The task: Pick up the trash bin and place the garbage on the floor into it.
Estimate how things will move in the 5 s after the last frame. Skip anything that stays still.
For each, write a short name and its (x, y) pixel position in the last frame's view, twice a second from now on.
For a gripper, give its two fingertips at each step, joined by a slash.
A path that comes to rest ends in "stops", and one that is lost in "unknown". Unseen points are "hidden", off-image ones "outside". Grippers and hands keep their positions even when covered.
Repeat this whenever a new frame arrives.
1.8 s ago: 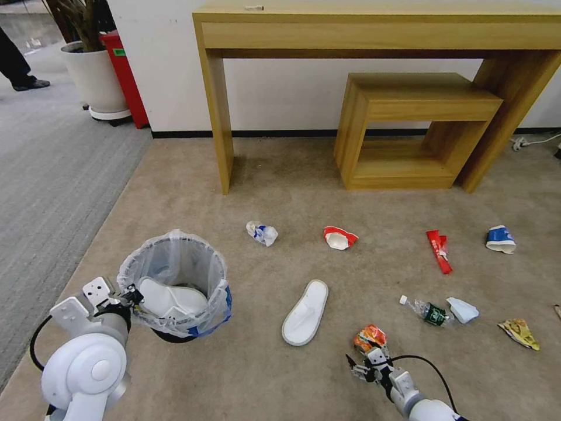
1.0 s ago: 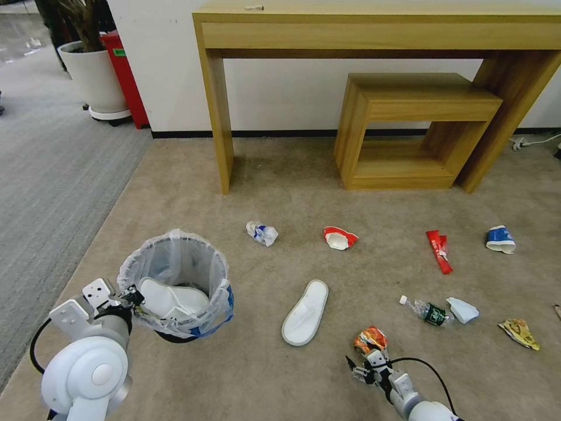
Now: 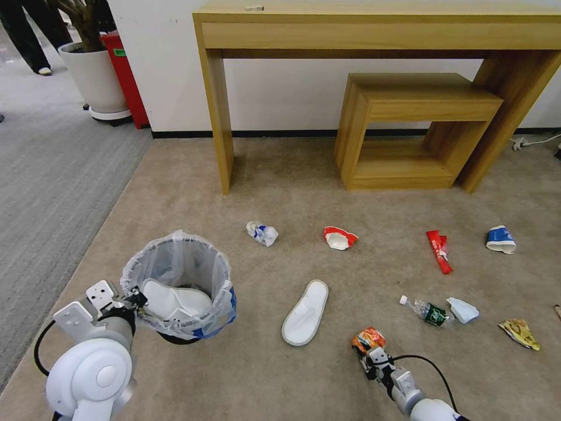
trash bin with plastic liner: (180, 288) (183, 291) (186, 295) (191, 299) (201, 307) (210, 312) (209, 311) (207, 308) (205, 303) (203, 300) (202, 300)
crushed orange can: (369, 342) (352, 328) (336, 313) (317, 298) (290, 278) (258, 263) (228, 281) (210, 296) (210, 307) (212, 316) (218, 315)
robot's left gripper: (137, 289)/(138, 289) (139, 292)/(139, 292) (140, 293)/(141, 293) (148, 297)/(148, 297) (162, 302)/(162, 302) (171, 305)/(172, 305) (171, 304)/(172, 304) (165, 301)/(166, 301) (162, 297)/(163, 296) stops
robot's right gripper: (361, 345)/(357, 348) (362, 343)/(358, 346) (352, 317)/(348, 320) (317, 308)/(315, 314) (293, 287)/(291, 293) (258, 275)/(257, 282) (219, 293)/(218, 301) (208, 305)/(207, 313) (206, 306)/(205, 314) (208, 287)/(203, 312) (215, 269)/(207, 312)

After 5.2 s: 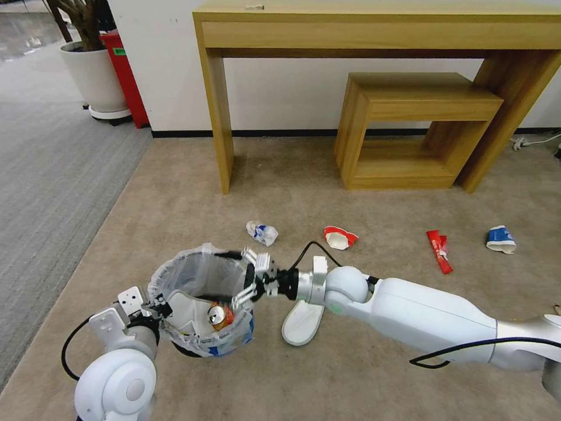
trash bin with plastic liner: (202, 300) (195, 298) (194, 296) (190, 295) (188, 296) (188, 298) (188, 299) stops
crushed orange can: (220, 315) (215, 313) (212, 311) (208, 310) (206, 312) (206, 314) stops
robot's left gripper: (160, 297)/(161, 296) (155, 295)/(155, 295) (153, 293)/(153, 293) (149, 292)/(149, 291) (148, 292)/(149, 292) (149, 294)/(149, 294) (148, 295)/(148, 294) stops
robot's right gripper: (220, 250)/(207, 291) (260, 220)/(237, 246) (301, 216)/(274, 231) (325, 250)/(297, 259) (339, 282)/(309, 290) (336, 302)/(306, 307) (328, 310)/(297, 313) (326, 314)/(296, 316) (330, 312)/(300, 313) (334, 320)/(304, 320) (333, 321)/(305, 320)

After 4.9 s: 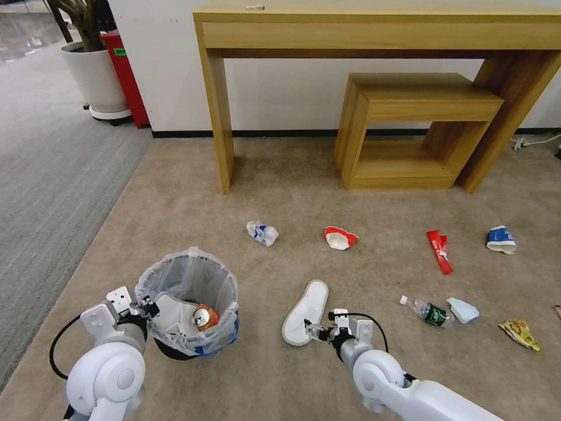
robot's right gripper: (333, 322)/(305, 320) (333, 321)/(307, 317) (328, 323)/(302, 320) (327, 323)/(301, 320) (321, 323)/(296, 320) (313, 325)/(288, 321) (307, 317)/(283, 312) (305, 312)/(282, 307) (322, 315)/(299, 310) (316, 319)/(293, 314) (312, 321)/(289, 315)

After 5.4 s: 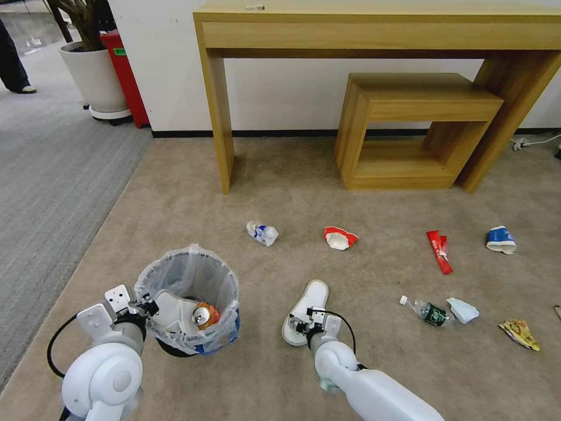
trash bin with plastic liner: (188, 300) (188, 301) (188, 301) (189, 302) (190, 303) (191, 305) (194, 307) (197, 309) (200, 311) (204, 313) (206, 314)
crushed orange can: (206, 316) (206, 316) (207, 317) (207, 318) (207, 319) (208, 321) (210, 322) (211, 324) (214, 326) (217, 329) (220, 330)
white slipper: (305, 313) (305, 313) (303, 313) (307, 310) (314, 305) (315, 291) (307, 262) (299, 233) (276, 224) (245, 227) (223, 238)
robot's left gripper: (147, 296)/(148, 296) (147, 297)/(148, 296) (148, 297)/(148, 297) (148, 298)/(149, 297) (149, 299)/(149, 299) (151, 301)/(151, 301) (156, 302)/(156, 302) (158, 302)/(158, 302) (161, 304)/(161, 304) (165, 306)/(166, 306) (168, 306)/(169, 306)
robot's right gripper: (313, 320)/(290, 315) (310, 322)/(288, 316) (305, 319)/(296, 317) (301, 318)/(300, 318) (304, 318)/(304, 318) (328, 302)/(328, 302) (327, 265)/(327, 265) (310, 241)/(310, 241) (280, 244)/(280, 245) (253, 245)/(253, 245) (229, 260)/(229, 260)

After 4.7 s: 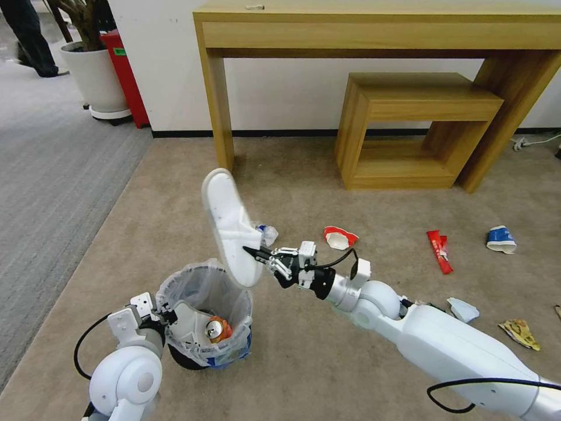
white slipper: (232, 228) (217, 245) (202, 262) (203, 267) (205, 275) (209, 296) stops
robot's right gripper: (244, 249)/(244, 250) (220, 269)/(220, 269) (218, 279)/(218, 279) (219, 284)/(219, 284) (220, 286)/(220, 287) (225, 278)/(216, 304) (228, 277)/(217, 309) (227, 277)/(218, 302) (231, 278)/(223, 301) (230, 282)/(225, 295) (234, 273)/(227, 291)

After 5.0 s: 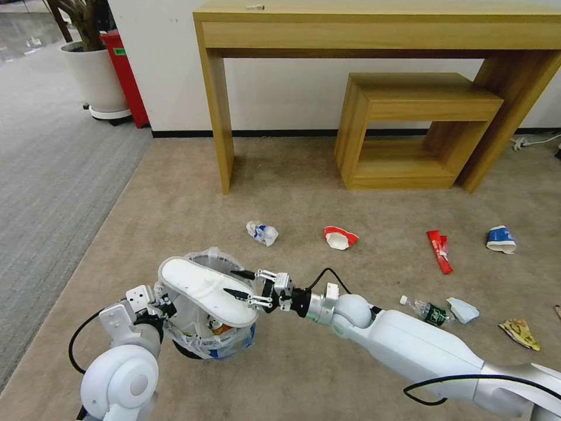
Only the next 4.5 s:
trash bin with plastic liner: (205, 303) (205, 305) (202, 303) (197, 299) (192, 296) (192, 296) (193, 296) (194, 296) stops
crushed orange can: (219, 322) (219, 324) (215, 321) (210, 318) (204, 314) (205, 315) (206, 316) stops
white slipper: (209, 292) (209, 294) (206, 291) (200, 287) (195, 283) (195, 284) (196, 284) (197, 285) stops
robot's left gripper: (166, 297)/(166, 296) (166, 299)/(166, 298) (163, 298)/(164, 297) (160, 295)/(160, 295) (151, 291)/(152, 291) (152, 291)/(152, 291) (152, 292)/(153, 291) stops
robot's right gripper: (234, 273)/(227, 291) (250, 245)/(234, 279) (284, 196)/(258, 218) (347, 183)/(318, 193) (384, 206)/(353, 212) (383, 209)/(352, 216) (377, 210)/(347, 217) (375, 212)/(345, 219) (366, 217)/(336, 226) (320, 230)/(293, 249)

